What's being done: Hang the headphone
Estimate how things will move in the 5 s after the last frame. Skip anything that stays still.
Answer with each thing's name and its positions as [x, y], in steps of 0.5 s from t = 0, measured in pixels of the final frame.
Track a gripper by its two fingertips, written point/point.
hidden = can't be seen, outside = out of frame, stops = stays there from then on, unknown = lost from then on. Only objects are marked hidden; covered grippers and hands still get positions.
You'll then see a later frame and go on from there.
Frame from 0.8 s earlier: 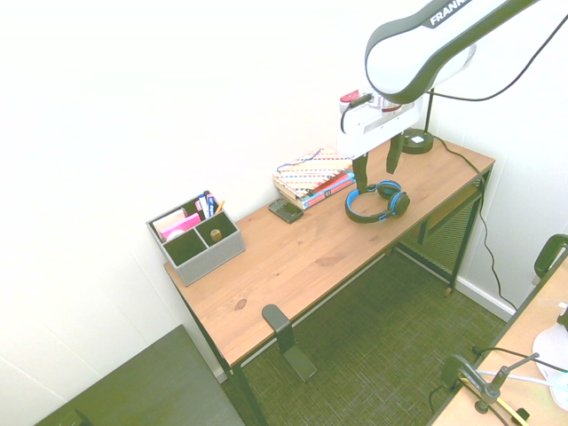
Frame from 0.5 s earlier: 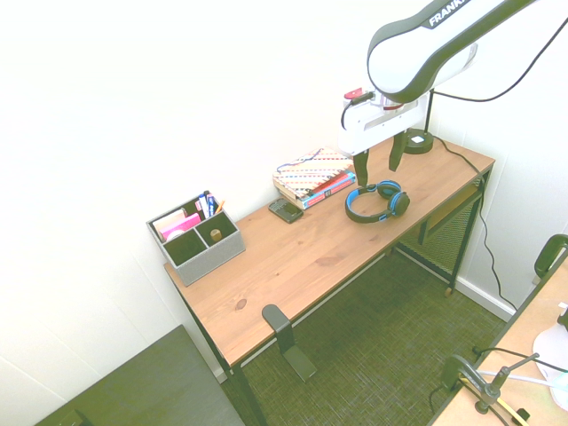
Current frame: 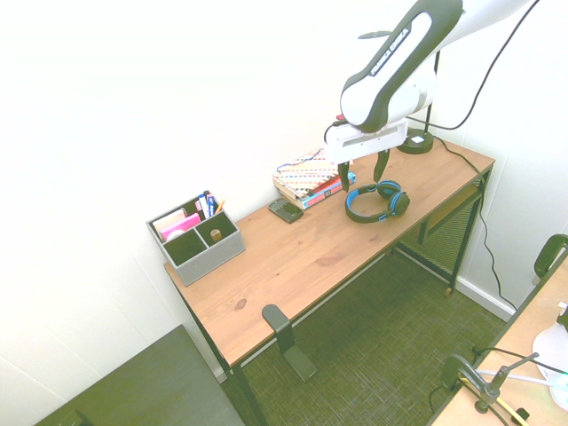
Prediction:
black and blue headphones: [378, 201] [378, 201] [378, 201] [378, 202] [376, 202] [375, 201] [375, 199] [363, 271] [346, 341] [323, 362] [311, 360]
robot gripper: [346, 191]/[376, 182] [339, 208]/[367, 200] [332, 216]/[360, 207] [332, 219]/[353, 212] [339, 217]/[351, 212] [341, 215]/[350, 211] [343, 212]/[349, 210] [331, 282]/[336, 279] [313, 350]/[319, 346] [293, 369]/[298, 365] [285, 367]/[293, 359]

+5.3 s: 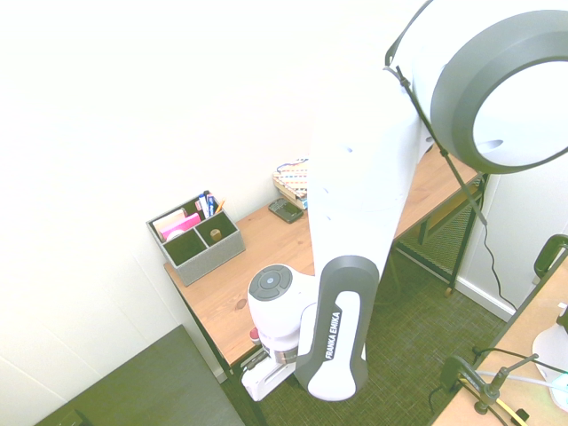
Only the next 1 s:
robot gripper: [280, 375]/[299, 354] [275, 370]/[300, 345] [318, 294]/[341, 271]

